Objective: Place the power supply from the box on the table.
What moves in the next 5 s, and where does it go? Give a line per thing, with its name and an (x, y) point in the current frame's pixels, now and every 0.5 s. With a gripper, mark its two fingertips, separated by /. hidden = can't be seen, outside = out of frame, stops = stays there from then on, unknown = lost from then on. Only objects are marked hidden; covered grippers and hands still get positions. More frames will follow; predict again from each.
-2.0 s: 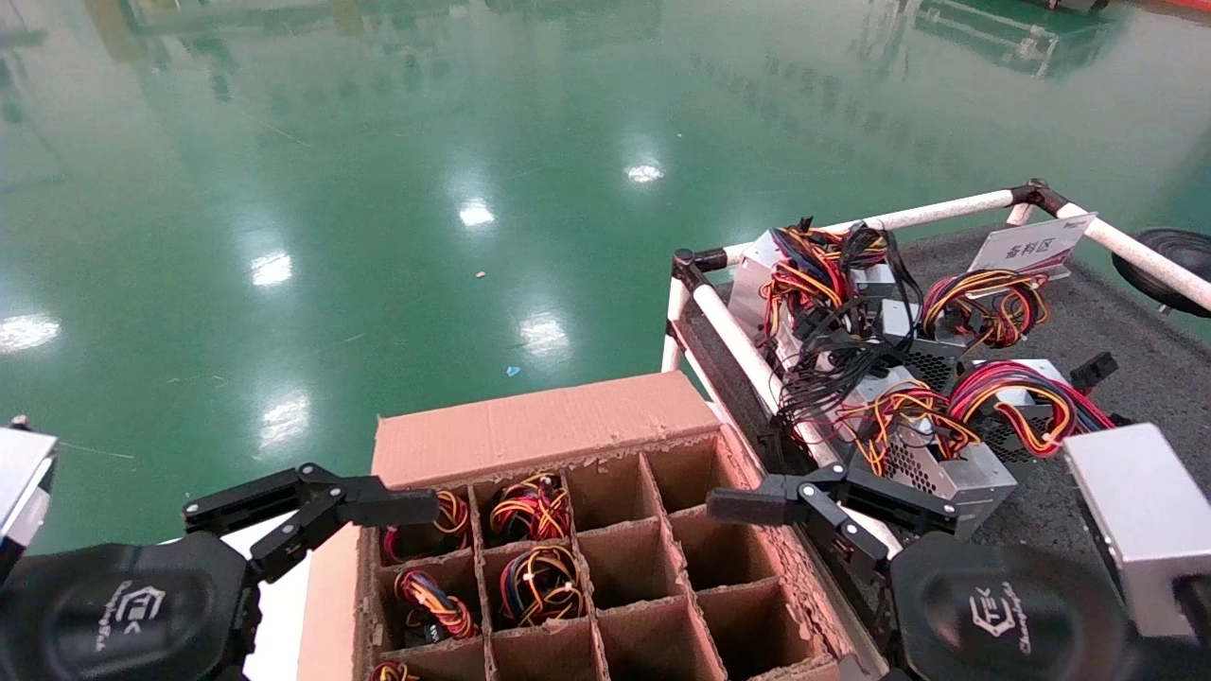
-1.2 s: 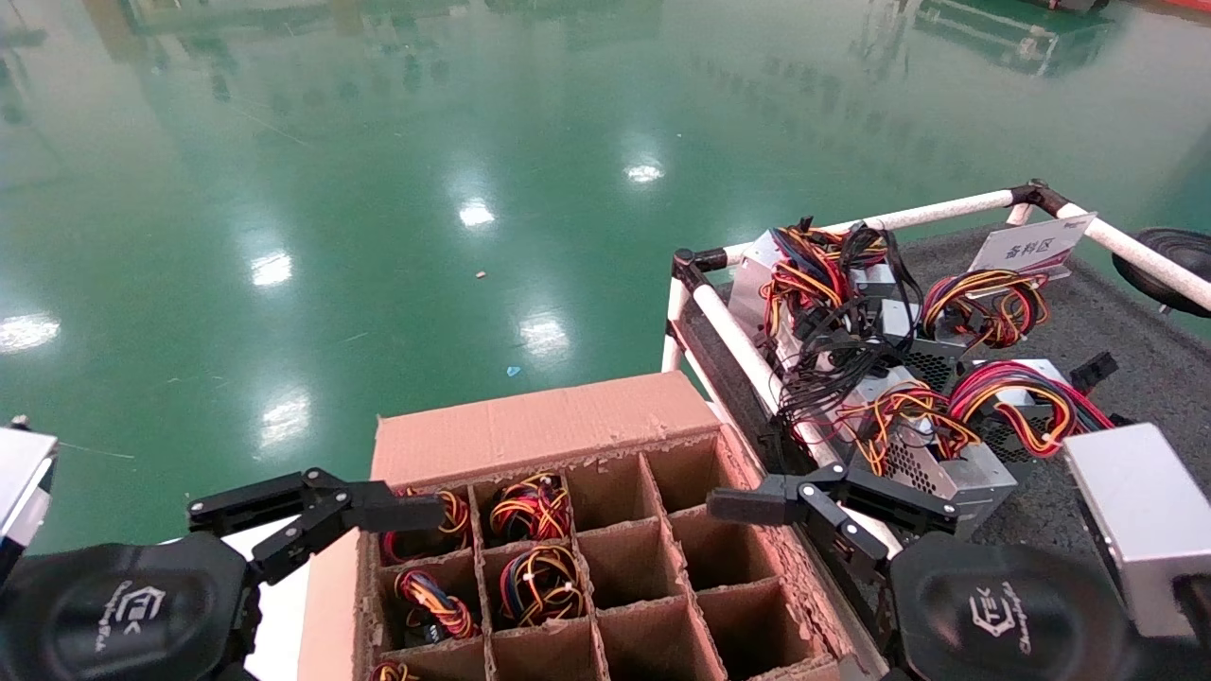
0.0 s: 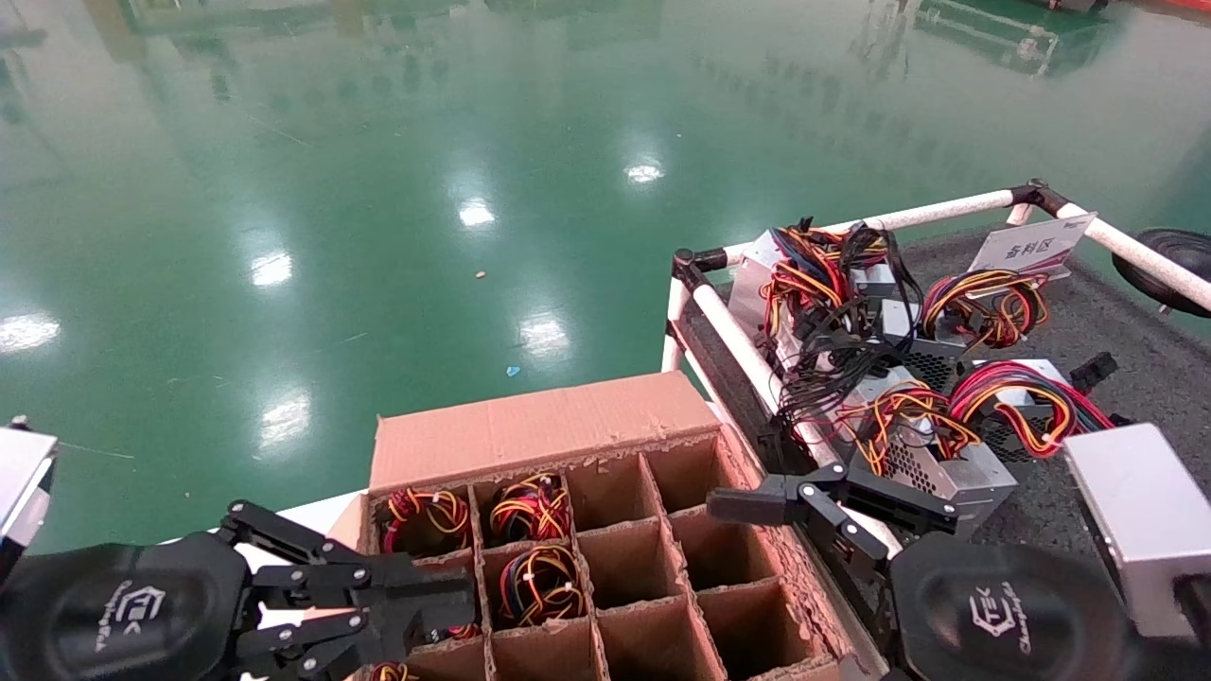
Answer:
grey power supply with coloured cables: (435, 615) (435, 615) (435, 615) (435, 615) (435, 615) (435, 615) (434, 614) (434, 613) (432, 583) (430, 533) (682, 434)
robot's left gripper: (371, 619)/(373, 587) (372, 607)/(373, 598) (371, 616)/(373, 590) (361, 652)/(368, 561) outside/(352, 533) outside/(344, 524) stops
robot's right gripper: outside/(710, 555) outside/(710, 555) outside/(680, 588) outside/(553, 621) outside/(474, 598) outside/(451, 590) (418, 656)/(446, 595) (416, 632)/(427, 610) (410, 580)/(417, 569) (432, 411)/(441, 404) (681, 64)/(686, 67)

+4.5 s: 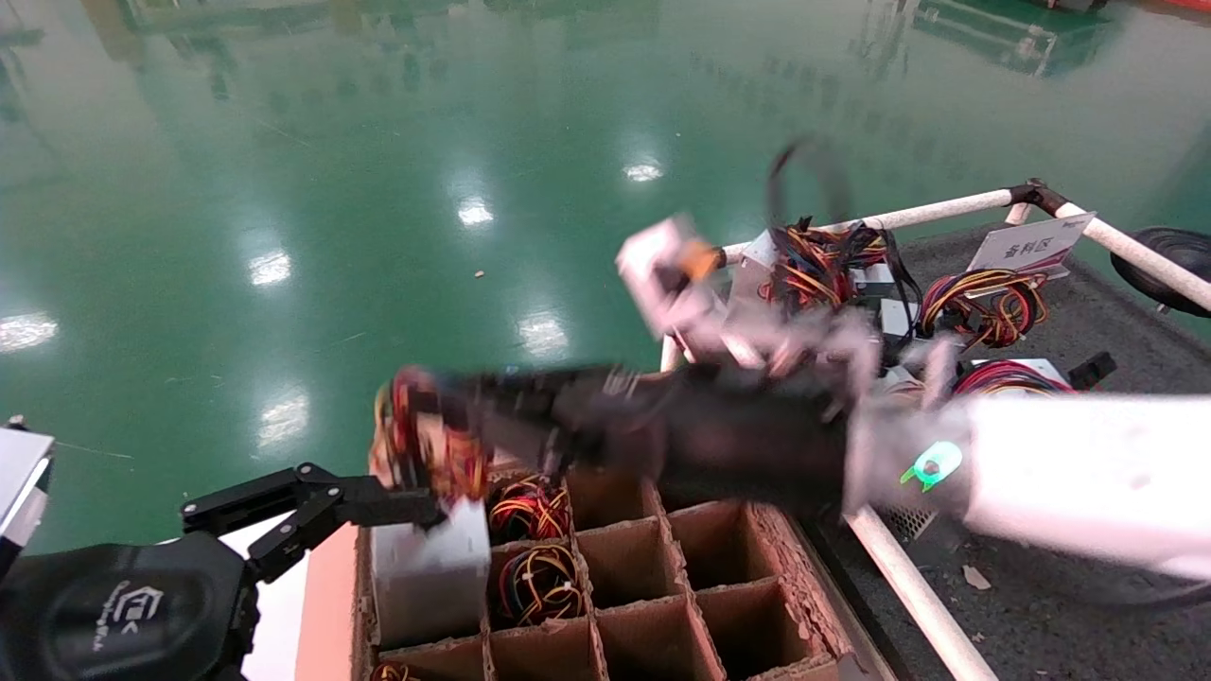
grey power supply with coloured cables: (430, 533) (682, 434) (935, 334) (1188, 235) (1202, 309) (1186, 375) (1161, 418) (1149, 435) (1136, 453) (1091, 466) (1044, 469)
robot's right gripper: (432, 411)/(441, 404) (681, 64)/(686, 67) outside outside outside outside outside outside outside outside (1087, 365)/(1090, 366)

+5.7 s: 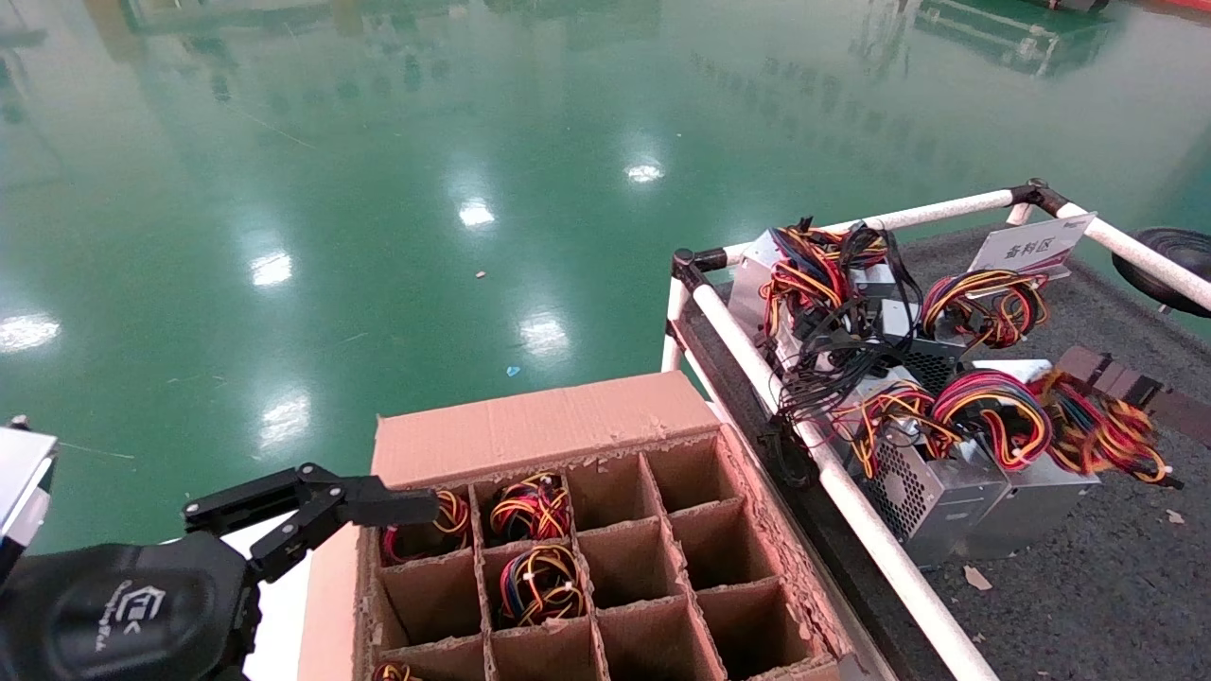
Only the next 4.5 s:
robot's right gripper: (1068, 378)/(1074, 379) (1127, 368)/(1143, 364) (1035, 389)/(1058, 362) (922, 450)/(942, 388) (816, 549)/(829, 444) outside/(725, 537) outside/(700, 568) outside/(707, 559) stops

